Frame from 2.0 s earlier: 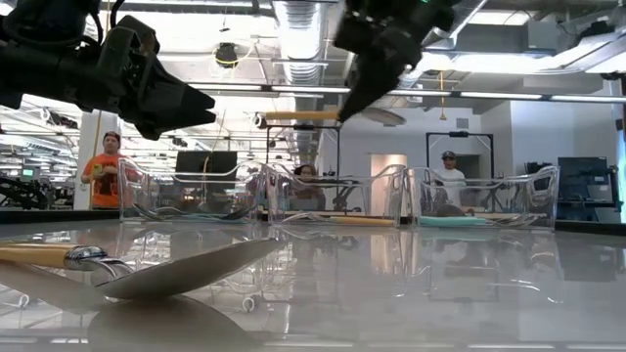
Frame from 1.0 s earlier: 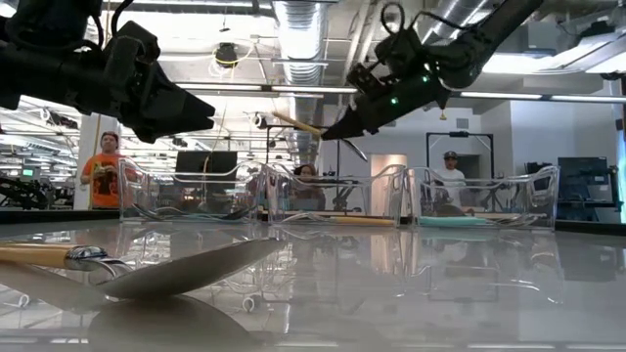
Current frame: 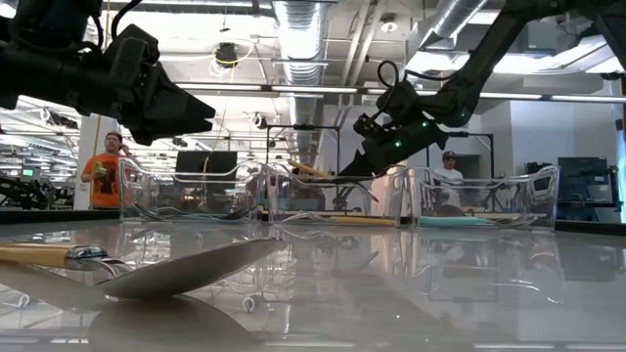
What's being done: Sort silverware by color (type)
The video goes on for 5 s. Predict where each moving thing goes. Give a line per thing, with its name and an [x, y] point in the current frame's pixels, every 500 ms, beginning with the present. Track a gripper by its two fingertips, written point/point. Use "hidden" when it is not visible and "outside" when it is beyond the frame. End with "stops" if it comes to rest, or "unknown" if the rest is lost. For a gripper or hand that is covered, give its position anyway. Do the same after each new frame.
yellow-handled utensil: [333, 179] [333, 179] [331, 184] [331, 206] [331, 217] stops
robot's left gripper: [211, 125]/[214, 115] [211, 126]/[214, 115] [210, 126]/[214, 115] [210, 126]/[214, 115] [210, 126]/[214, 115] [210, 126]/[214, 115] [211, 125]/[214, 114] [212, 125]/[214, 113] [208, 97]/[191, 72] [203, 37]/[177, 5] [212, 50]/[196, 22]
robot's right gripper: [333, 182]/[334, 182] [334, 182]/[335, 183] [334, 191]/[336, 192] [333, 190]/[337, 192] [332, 190]/[338, 192] [333, 190]/[338, 192] [329, 183]/[334, 186] [320, 97]/[324, 104] [316, 18]/[312, 34] outside/[311, 20] [312, 20]/[315, 43]

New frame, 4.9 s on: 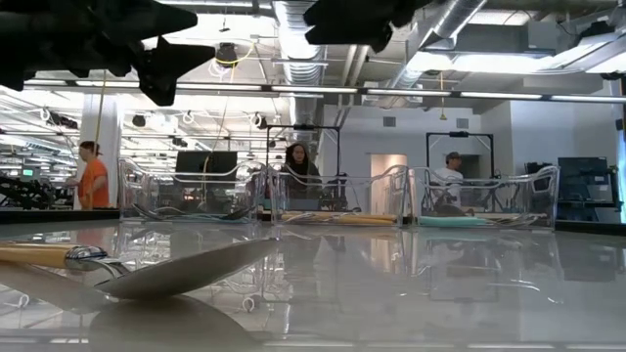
robot's left gripper: [212, 50]/[196, 22] [212, 51]/[196, 23] [214, 53]/[200, 27] [214, 55]/[199, 28] [214, 52]/[200, 21] [212, 34]/[198, 2] [212, 35]/[197, 2] [212, 43]/[198, 10] [215, 49]/[204, 21] [214, 58]/[203, 31] [214, 57]/[203, 31]
robot's right gripper: [305, 22]/[307, 43] [344, 17]/[345, 51] [347, 25]/[352, 54] [319, 36]/[328, 67] [319, 26]/[325, 59] [313, 30]/[319, 56] [281, 21]/[293, 53] [275, 24]/[290, 58] [267, 41]/[285, 69] [265, 3]/[285, 47] [233, 27]/[264, 63]

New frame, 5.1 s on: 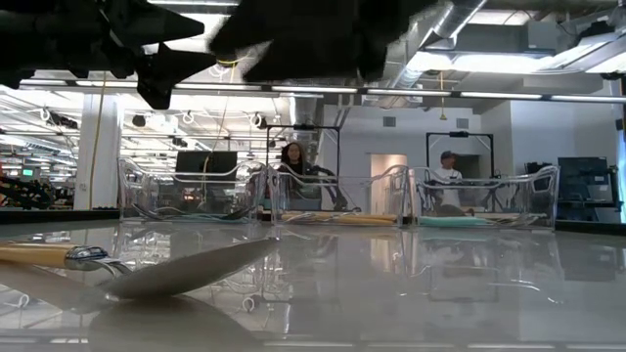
yellow-handled spoon: [143, 266] [143, 266] [143, 266] [143, 266] [143, 266] [143, 266] [143, 266] [143, 266] [150, 262] [169, 256] [227, 213]
robot's right gripper: [215, 51]/[250, 81] [132, 117]/[188, 124] [131, 157]/[184, 164] [111, 111]/[191, 147] [72, 56]/[161, 110] outside/[111, 122] [3, 118]/[125, 147] [38, 244]/[142, 230] [97, 304]/[171, 285] [151, 289]/[169, 286] [244, 205]/[252, 202]

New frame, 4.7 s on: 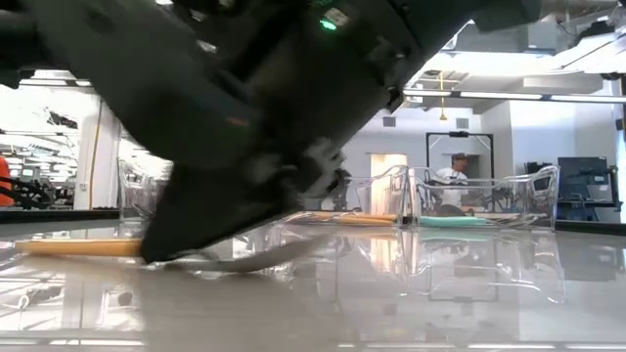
yellow-handled spoon: [178, 253] [260, 186] [342, 118] [340, 124] [338, 171] [337, 186] [336, 201] [335, 216] stops
robot's left gripper: [214, 59]/[204, 30] [214, 62]/[204, 35] [214, 61]/[204, 36] [215, 67]/[207, 44] [214, 73]/[207, 51] [214, 73]/[207, 52] [214, 72]/[207, 51] [217, 46]/[204, 18] [218, 3]/outside outside outside
robot's right gripper: [174, 258]/[189, 255] [272, 166]/[278, 163] [337, 121]/[339, 119] [334, 125]/[335, 124] [338, 173]/[339, 172] [338, 194]/[341, 193] [349, 77]/[354, 89] [447, 3]/[440, 27] [484, 35]/[472, 68] [483, 17]/[465, 52] [491, 21]/[470, 56]

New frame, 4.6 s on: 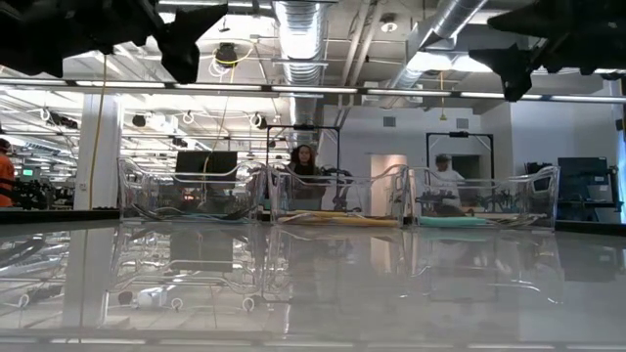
robot's left gripper: [226, 5]/outside outside [236, 14]/outside [237, 17]/outside [240, 29]/outside [240, 29]/outside [240, 26]/outside [239, 23]/outside [241, 27]/outside stops
robot's right gripper: [484, 23]/[466, 57] [493, 8]/[471, 43] [475, 30]/[467, 55] [478, 32]/[468, 59] [485, 30]/[471, 58] [492, 22]/[475, 53] [492, 24]/[475, 54] [492, 24]/[475, 52] [485, 21]/[472, 47] [480, 27]/[469, 51] [480, 28]/[469, 52]

